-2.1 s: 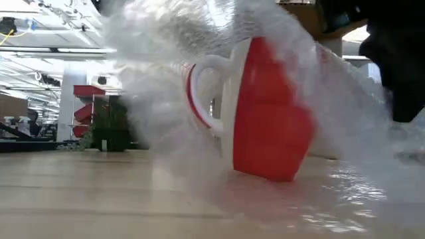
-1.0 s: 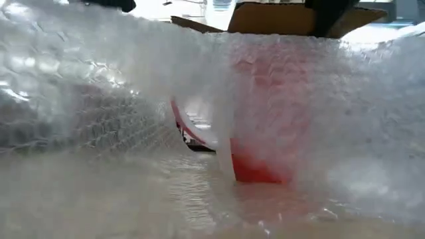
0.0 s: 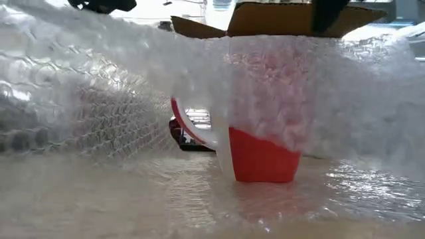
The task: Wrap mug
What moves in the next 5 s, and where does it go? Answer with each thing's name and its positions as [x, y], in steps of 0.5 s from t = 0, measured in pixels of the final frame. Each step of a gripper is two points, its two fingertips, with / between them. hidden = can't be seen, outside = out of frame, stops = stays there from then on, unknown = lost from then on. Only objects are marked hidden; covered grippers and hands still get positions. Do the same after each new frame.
red and white mug: [253, 110] [253, 110] [253, 110] [253, 110] [266, 109] [257, 110] [265, 108] [266, 108] [266, 108] [266, 108] [271, 109]
bubble wrap sheet: [206, 125] [189, 123] [227, 116] [272, 110] [289, 112] [281, 113] [300, 108] [305, 105] [301, 104] [300, 104] [306, 105]
left gripper: [102, 29]/[108, 27] [106, 32]/[113, 29] [99, 29]/[106, 26] [91, 25]/[98, 23] [88, 25]/[94, 22] [134, 64]/[129, 63] [182, 90]/[166, 107] [180, 121]/[173, 123] [121, 96]/[125, 91] [77, 39]/[82, 37] [76, 41]/[81, 39]
right gripper: [317, 33]/[323, 32] [346, 84]/[353, 84] [354, 53]/[362, 52] [369, 56]/[375, 56] [384, 88]/[392, 87] [387, 104]/[395, 103] [375, 85]/[384, 84] [390, 69]/[400, 68] [353, 39]/[363, 38] [300, 52]/[310, 51] [282, 73]/[291, 73]

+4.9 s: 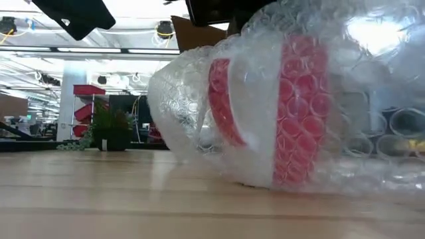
red and white mug: [269, 109] [277, 110] [278, 110] [275, 109] [271, 109] [269, 109] [269, 109] [272, 109] [276, 110] stops
left gripper: [76, 41]/[81, 39] [77, 41]/[82, 39] [77, 41]/[82, 39] [77, 41]/[82, 39] [77, 41]/[82, 39] [77, 41]/[82, 39] [77, 41]/[82, 39] [77, 41]/[82, 39] [78, 42]/[82, 40] [76, 42]/[81, 40] [143, 58]/[138, 57]
right gripper: [279, 76]/[288, 76] [296, 60]/[304, 60] [292, 70]/[301, 70] [285, 70]/[294, 70] [278, 70]/[287, 70] [270, 54]/[279, 54] [267, 41]/[276, 41] [268, 60]/[277, 60] [268, 52]/[277, 52] [302, 17]/[311, 15] [315, 27]/[324, 25]

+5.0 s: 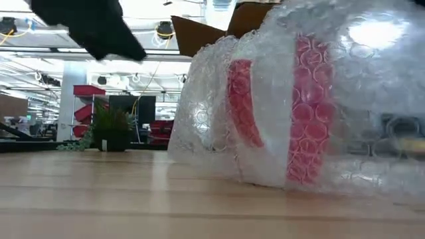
red and white mug: [276, 110] [255, 110] [246, 111] [242, 112] [239, 113] [237, 114] [232, 114] [225, 113] [218, 112] stops
bubble wrap sheet: [312, 105] [293, 112] [286, 113] [281, 112] [277, 112] [275, 113] [272, 114] [267, 115] [261, 116] [258, 119] [258, 121]
left gripper: [143, 58]/[138, 57] [164, 57]/[160, 54] [173, 55]/[169, 53] [173, 55]/[169, 52] [171, 56]/[167, 53] [170, 58]/[166, 55] [171, 58]/[167, 56] [173, 58]/[169, 55] [176, 58]/[172, 55] [183, 57]/[178, 55] [194, 45]/[189, 44]
right gripper: [315, 27]/[324, 25] [287, 55]/[297, 55] [266, 82]/[275, 82] [241, 59]/[249, 58] [242, 29]/[249, 27] [263, 15]/[269, 14] [267, 19]/[273, 18] [260, 34]/[266, 35] [252, 49]/[259, 51] [245, 63]/[253, 65] [238, 79]/[246, 81]

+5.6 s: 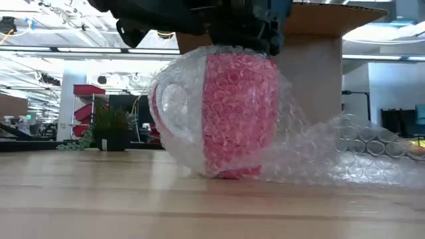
red and white mug: [221, 114] [224, 114] [233, 110] [218, 114] [220, 114] [220, 114] [221, 114] [221, 114] [222, 114] [229, 113] [240, 112]
bubble wrap sheet: [258, 123] [259, 121] [266, 121] [256, 122] [258, 122] [258, 122] [258, 122] [258, 122] [259, 123] [265, 122] [274, 119]
left gripper: [207, 32]/[202, 31] [184, 39]/[180, 37] [151, 57]/[148, 54] [143, 63]/[143, 58] [144, 63]/[145, 58] [152, 67]/[154, 61] [156, 76]/[157, 70] [150, 78]/[152, 73] [144, 81]/[147, 76] [139, 83]/[142, 78] [137, 86]/[140, 80]
right gripper: [229, 100]/[238, 100] [233, 42]/[241, 41] [241, 91]/[249, 91] [245, 63]/[253, 63] [297, 33]/[303, 33] [271, 67]/[278, 71] [235, 61]/[243, 64] [231, 75]/[239, 76] [227, 88]/[235, 89] [226, 84]/[234, 84] [224, 47]/[231, 46]

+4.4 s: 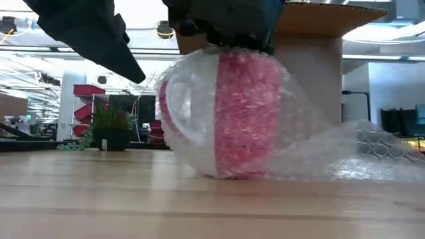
red and white mug: [226, 114] [240, 112] [240, 113] [245, 113] [247, 113] [247, 113] [247, 113] [247, 113] [244, 112] [230, 110] [215, 107]
bubble wrap sheet: [262, 123] [274, 119] [274, 120] [279, 119] [282, 118] [282, 118] [282, 118] [282, 118] [280, 117] [274, 115] [268, 113]
left gripper: [139, 83]/[143, 78] [137, 85]/[141, 80] [135, 88]/[139, 82] [126, 90]/[130, 84] [135, 80]/[137, 75] [172, 52]/[169, 49] [193, 53]/[185, 55] [210, 61]/[197, 69] [224, 68]/[208, 81] [226, 72]/[210, 82] [229, 76]/[212, 83]
right gripper: [227, 96]/[236, 96] [220, 36]/[226, 35] [239, 90]/[248, 90] [247, 39]/[254, 38] [284, 37]/[291, 37] [366, 110]/[374, 112] [362, 127]/[367, 126] [337, 131]/[337, 124] [319, 131]/[316, 122] [322, 124]/[319, 115] [325, 118]/[322, 109]

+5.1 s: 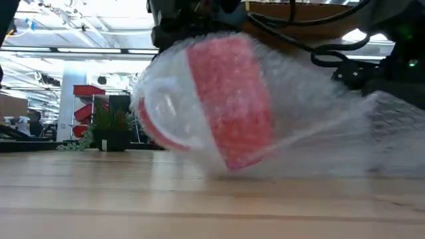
red and white mug: [212, 107] [228, 109] [243, 112] [249, 113] [249, 113] [249, 114] [260, 115] [272, 116] [290, 117] [290, 118] [285, 118]
bubble wrap sheet: [267, 113] [269, 115] [278, 118] [286, 119] [290, 119] [297, 117] [306, 97] [315, 101] [329, 103] [328, 97] [322, 90]
left gripper: [229, 76]/[212, 83] [231, 79]/[216, 85] [226, 76]/[215, 80] [196, 86]/[191, 86] [155, 106]/[156, 103] [164, 134]/[169, 129] [196, 123]/[189, 126] [229, 109]/[218, 113] [252, 93]/[233, 98] [242, 60]/[227, 69] [226, 23]/[216, 36]
right gripper: [325, 116]/[322, 108] [351, 126]/[346, 116] [364, 129]/[358, 120] [363, 124]/[361, 119] [358, 115]/[364, 115] [335, 76]/[345, 80] [308, 21]/[318, 24] [284, 15]/[294, 20] [271, 32]/[281, 35] [263, 38]/[273, 41] [256, 40]/[266, 43]

